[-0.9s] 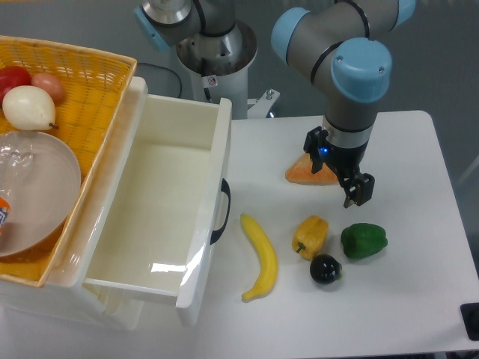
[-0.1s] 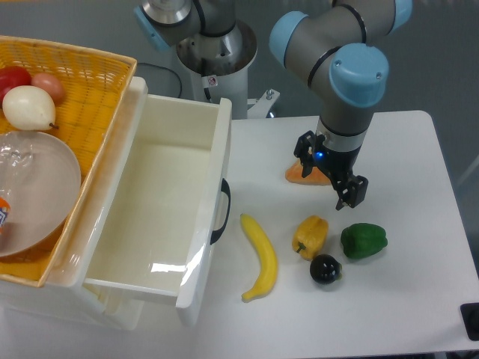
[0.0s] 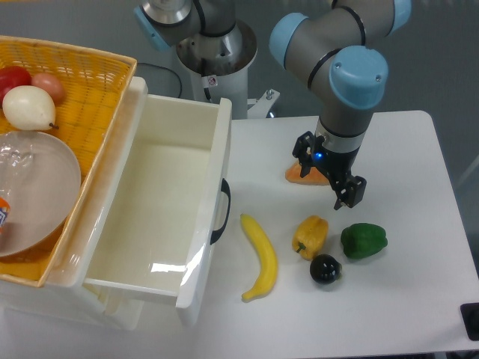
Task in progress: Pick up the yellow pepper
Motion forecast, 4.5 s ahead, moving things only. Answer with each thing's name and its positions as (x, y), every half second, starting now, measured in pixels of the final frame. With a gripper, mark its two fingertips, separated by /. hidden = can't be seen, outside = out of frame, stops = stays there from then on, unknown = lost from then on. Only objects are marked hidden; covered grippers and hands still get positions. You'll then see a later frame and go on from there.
yellow bell pepper: (310, 237) (310, 237) (310, 237) (310, 237) (310, 237) (310, 237) (307, 238) (309, 233) (308, 217) (304, 202)
gripper: (337, 206)/(306, 176) (323, 209)/(293, 179) (323, 223)/(296, 194) (323, 234)/(295, 207) (332, 245)/(303, 217) (328, 244)/(300, 217) (323, 246)/(298, 221) (314, 237)/(311, 234) (314, 221)/(311, 217) (303, 198)/(301, 193)

